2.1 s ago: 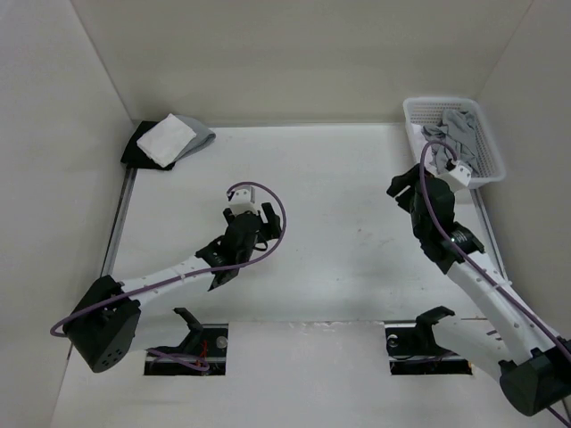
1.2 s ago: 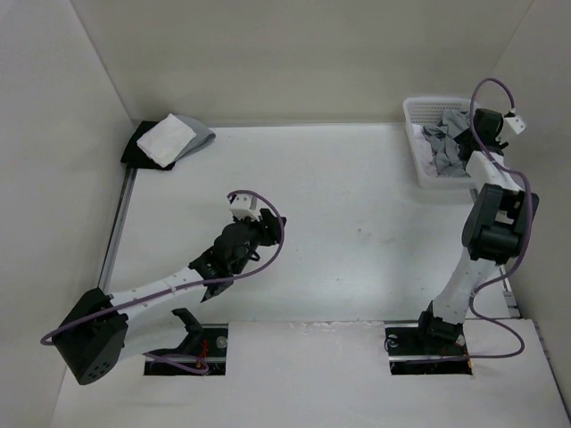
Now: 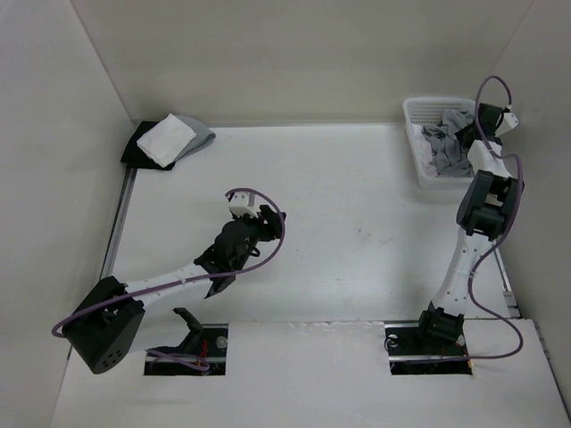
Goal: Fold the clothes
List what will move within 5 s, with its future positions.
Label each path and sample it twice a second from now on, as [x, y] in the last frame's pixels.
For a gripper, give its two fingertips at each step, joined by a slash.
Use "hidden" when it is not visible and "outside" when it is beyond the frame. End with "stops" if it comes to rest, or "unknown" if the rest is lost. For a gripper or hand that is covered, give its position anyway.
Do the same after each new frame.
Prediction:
grey tank top: [452, 141] [452, 141] [450, 126] [408, 154] [374, 194] [370, 202] [370, 202] [369, 203] [366, 203] [348, 189] [324, 186]
robot's left gripper: [267, 212]/[284, 212] [263, 211]/[281, 211] [263, 210]/[280, 210] [252, 200]/[269, 200] [240, 214]/[257, 211] [248, 231]/[267, 229] [267, 235]/[279, 236] [275, 225]/[278, 225] [271, 221]/[273, 221] [250, 187]/[252, 187] [230, 195]/[233, 194]
robot's right gripper: [463, 137]/[466, 141] [461, 140]/[461, 140] [484, 104]/[484, 104] [410, 82]/[410, 82] [286, 249]/[293, 248] [350, 236]/[356, 238] [382, 227]/[396, 238] [407, 209]/[418, 221] [410, 197]/[410, 197] [400, 139]/[400, 139] [354, 104]/[354, 104]

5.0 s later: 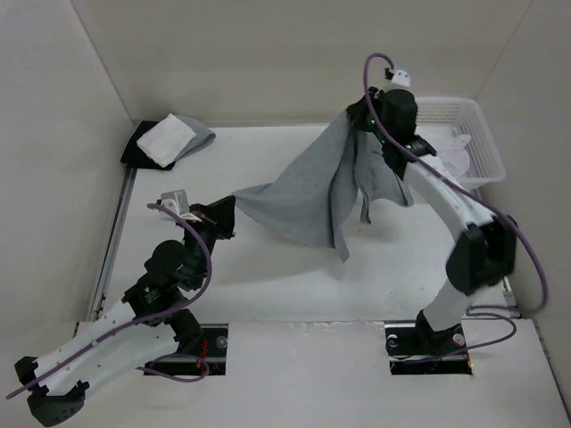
grey tank top: [323, 185] [295, 198] [290, 198] [290, 198] [292, 197] [297, 198] [290, 216] [292, 189] [289, 86] [287, 186] [286, 225]
robot's left gripper: [231, 196]/[233, 196] [231, 213]/[234, 212] [225, 209]/[228, 208] [228, 208]/[231, 207] [227, 204]/[230, 203] [142, 127]/[144, 126] [144, 109]/[147, 107] [192, 100]/[195, 98] [142, 36]/[145, 34] [204, 213]/[207, 212] [196, 235]/[198, 234]
robot's right gripper: [350, 107]/[350, 107] [341, 167]/[341, 167] [327, 247]/[338, 249] [318, 249]/[322, 250] [328, 235]/[328, 235] [462, 137]/[462, 137] [427, 105]/[427, 105] [365, 70]/[365, 70] [417, 25]/[417, 25] [355, 239]/[355, 239] [350, 289]/[350, 289]

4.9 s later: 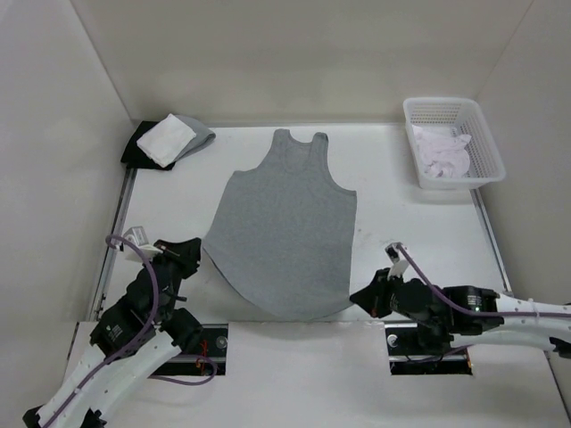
grey tank top: [285, 230] [290, 202] [295, 181] [297, 169] [297, 169] [297, 169] [296, 174] [289, 216] [280, 254] [284, 245] [290, 232]
robot's left gripper: [196, 239]/[198, 238] [214, 161]/[217, 159] [219, 141]/[231, 131] [210, 203]/[220, 190] [219, 198]/[223, 190] [222, 196]/[223, 194] [222, 196]/[223, 194] [197, 157]/[198, 155] [188, 169]/[189, 168] [220, 163]/[221, 161] [212, 187]/[214, 185]
robot's right gripper: [350, 296]/[350, 296] [366, 181]/[366, 181] [357, 143]/[366, 148] [346, 204]/[348, 206] [347, 213]/[353, 217] [351, 213]/[357, 219] [353, 213]/[353, 213] [384, 183]/[384, 183] [379, 192]/[379, 192] [359, 159]/[359, 159] [368, 192]/[368, 192]

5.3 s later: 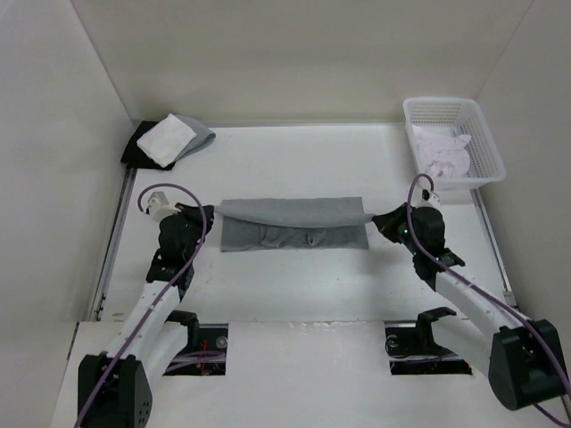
robot's left gripper: [208, 207]/[210, 206] [208, 237]/[214, 230] [235, 223]/[242, 218] [247, 214]/[254, 210] [249, 211]/[256, 207] [230, 210]/[237, 205] [264, 227]/[272, 223] [265, 234]/[273, 230] [264, 239]/[272, 235] [263, 232]/[270, 228] [262, 229]/[269, 225]
robot's right gripper: [373, 217]/[373, 217] [370, 237]/[379, 244] [360, 227]/[366, 233] [373, 216]/[373, 216] [327, 191]/[327, 191] [264, 232]/[274, 230] [293, 214]/[303, 215] [284, 226]/[288, 227] [257, 187]/[266, 190] [275, 203]/[275, 203] [261, 207]/[265, 208]

